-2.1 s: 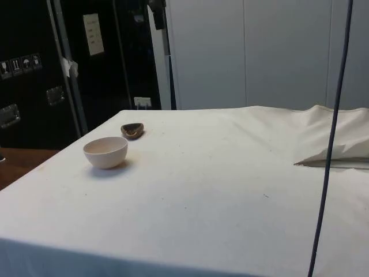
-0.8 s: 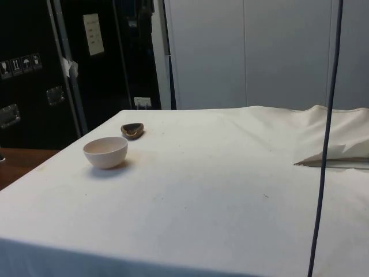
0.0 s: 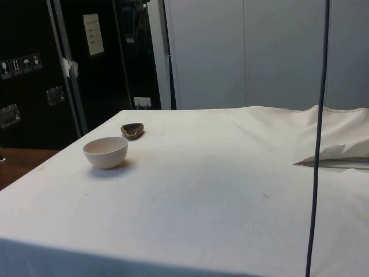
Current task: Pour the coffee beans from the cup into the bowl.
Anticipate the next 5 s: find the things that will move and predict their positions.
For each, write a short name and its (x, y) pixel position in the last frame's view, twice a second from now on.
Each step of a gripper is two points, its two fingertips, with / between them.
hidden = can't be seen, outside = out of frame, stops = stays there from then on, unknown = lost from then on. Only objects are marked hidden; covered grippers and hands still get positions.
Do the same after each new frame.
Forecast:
robot gripper: (131, 53)/(142, 49) (118, 63)/(129, 59) (116, 77)/(127, 72) (117, 89)/(127, 84) (121, 101)/(130, 95) (122, 110)/(130, 105) (125, 114)/(133, 109) (128, 117)/(135, 112) (129, 120)/(135, 115) (127, 123)/(134, 117) (132, 126)/(137, 118)

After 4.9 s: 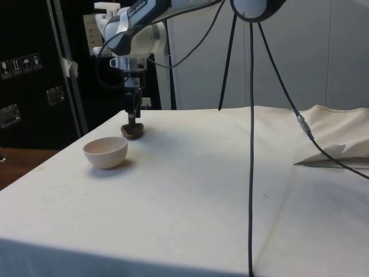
robot gripper: (132, 125)/(138, 118) (130, 128)/(135, 120) (129, 127)/(134, 119) (129, 122)/(134, 114) (128, 121)/(134, 112) (127, 120)/(133, 111) (132, 122)/(137, 112) (131, 125)/(137, 115) (132, 128)/(137, 118) stops

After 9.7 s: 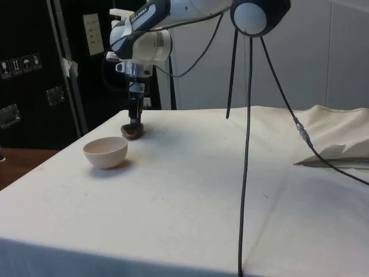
small brown ceramic cup: (132, 131) (132, 129) (130, 121) (129, 111) (128, 104) (126, 100) (123, 97) (120, 93) (119, 93) (117, 94) (115, 95)
robot gripper: (134, 130)/(137, 125) (134, 126)/(136, 123) (133, 117)/(135, 115) (132, 107)/(134, 105) (131, 102)/(132, 100) (128, 99)/(130, 96) (125, 95)/(127, 93) (123, 92)/(124, 89) (121, 91)/(123, 89) (119, 92)/(121, 90) (117, 93)/(119, 91)

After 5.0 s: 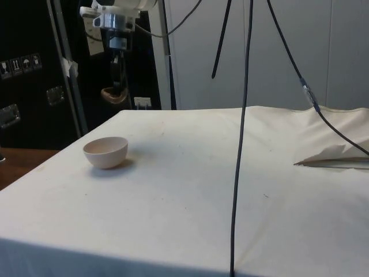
small brown ceramic cup: (115, 95) (113, 93) (111, 85) (110, 70) (111, 66) (114, 76) (116, 85) (119, 96) (121, 102) (120, 103) (118, 105)
robot gripper: (117, 93)/(119, 91) (115, 91)/(117, 89) (113, 83)/(115, 81) (113, 68)/(114, 66) (114, 64)/(116, 62) (116, 74)/(118, 71) (118, 84)/(120, 81) (121, 94)/(123, 91) (124, 100)/(125, 98) (123, 101)/(124, 98) (121, 102)/(123, 100)

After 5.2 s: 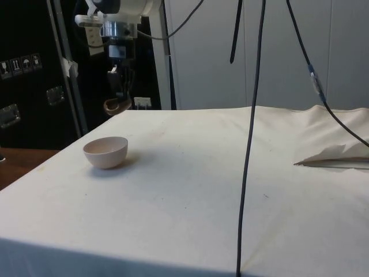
small brown ceramic cup: (118, 106) (117, 108) (117, 108) (116, 110) (114, 111) (113, 112) (111, 112) (111, 112) (111, 112) (109, 113) (108, 114)
robot gripper: (120, 103)/(122, 101) (120, 104)/(122, 102) (120, 105)/(122, 103) (118, 106)/(120, 103) (116, 106)/(118, 104) (116, 107)/(117, 104) (115, 107)/(116, 104) (115, 106)/(117, 104) (114, 106)/(116, 104) (112, 106)/(114, 104) (110, 106)/(112, 104)

